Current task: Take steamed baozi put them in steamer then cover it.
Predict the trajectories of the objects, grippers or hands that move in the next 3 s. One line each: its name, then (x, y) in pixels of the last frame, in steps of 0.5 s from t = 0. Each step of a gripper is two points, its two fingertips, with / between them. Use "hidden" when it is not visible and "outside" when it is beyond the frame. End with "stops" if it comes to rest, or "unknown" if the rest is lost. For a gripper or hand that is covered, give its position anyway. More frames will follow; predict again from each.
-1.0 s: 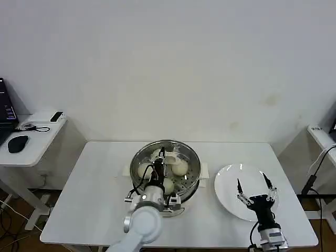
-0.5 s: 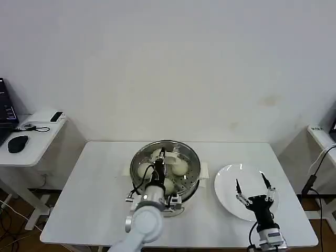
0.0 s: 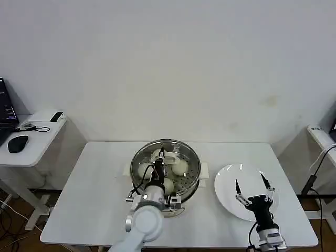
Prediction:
robot's left gripper: (167, 151)/(167, 151) (167, 146)/(168, 160) (164, 145)/(166, 159) (151, 150)/(157, 163) (105, 166)/(125, 174) (72, 188)/(96, 189) (59, 200)/(83, 199)
robot's right gripper: (238, 177)/(259, 172) (237, 177)/(258, 173) (236, 178)/(257, 173) (238, 180)/(259, 176) (238, 186)/(258, 181) (236, 198)/(256, 194) (230, 202)/(249, 197)

